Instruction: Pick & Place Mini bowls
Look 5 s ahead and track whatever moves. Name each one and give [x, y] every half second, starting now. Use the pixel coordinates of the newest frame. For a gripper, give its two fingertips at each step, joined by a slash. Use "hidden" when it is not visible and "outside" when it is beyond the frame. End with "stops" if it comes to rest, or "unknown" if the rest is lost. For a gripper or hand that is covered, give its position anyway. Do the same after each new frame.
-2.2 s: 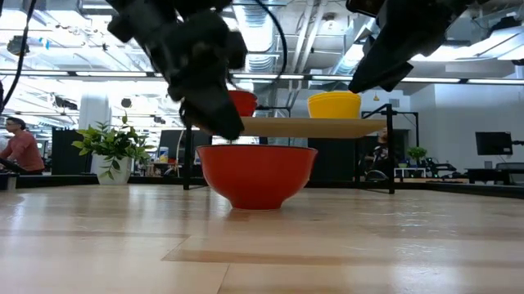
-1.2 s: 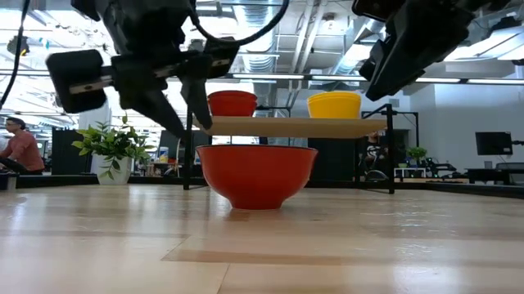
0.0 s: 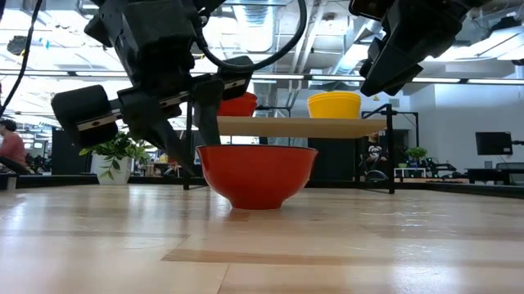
red mini bowl: [256, 175] [246, 135] [236, 95] [226, 56] [221, 45] [217, 34] [219, 35] [227, 54] [231, 73] [231, 80] [231, 84]
robot's left gripper: [216, 158]/[193, 167] [206, 163]/[204, 164] [219, 106]/[219, 106] [204, 47]/[203, 47] [165, 23]/[165, 23] [184, 11]/[184, 11] [209, 25]/[209, 25] [221, 53]/[221, 53] [225, 67]/[225, 67] [227, 76]/[227, 76] [224, 79]/[224, 79]
robot's right gripper: [371, 86]/[364, 95] [370, 86]/[364, 95] [370, 86]/[364, 94] [345, 73]/[341, 82] [284, 24]/[286, 35] [270, 27]/[275, 36] [243, 39]/[249, 46] [271, 38]/[276, 45] [279, 48]/[284, 54] stops

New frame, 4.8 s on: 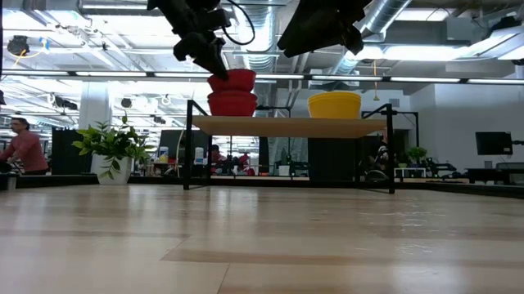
red mini bowl: [232, 83] [231, 84] [231, 86] [230, 87] [230, 89] [231, 93] [232, 97] stops
robot's left gripper: [226, 78]/[226, 78] [225, 78]/[224, 78] [224, 78]/[224, 79] [223, 80]/[222, 80] [225, 79]/[223, 80] [226, 82]/[223, 84] [227, 66]/[225, 70] [214, 78]/[213, 82] [215, 51]/[218, 56] [221, 62]/[224, 67] [219, 78]/[222, 83]

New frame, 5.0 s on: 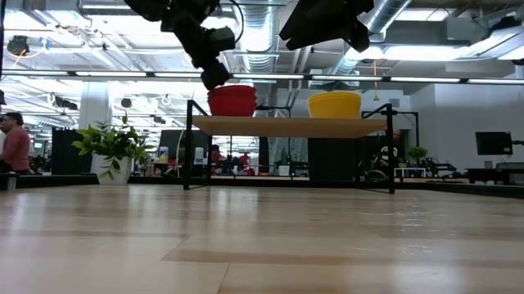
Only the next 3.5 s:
robot's left gripper: [219, 78]/[222, 83] [221, 52]/[224, 57] outside outside [152, 57]/[149, 45] [144, 72]/[140, 59] [143, 67]/[139, 54] [134, 57]/[125, 42]
robot's right gripper: [283, 41]/[288, 48] [284, 42]/[289, 50] [284, 45]/[289, 51] [283, 45]/[287, 52] outside outside outside/[402, 5] [420, 45]/[412, 53]

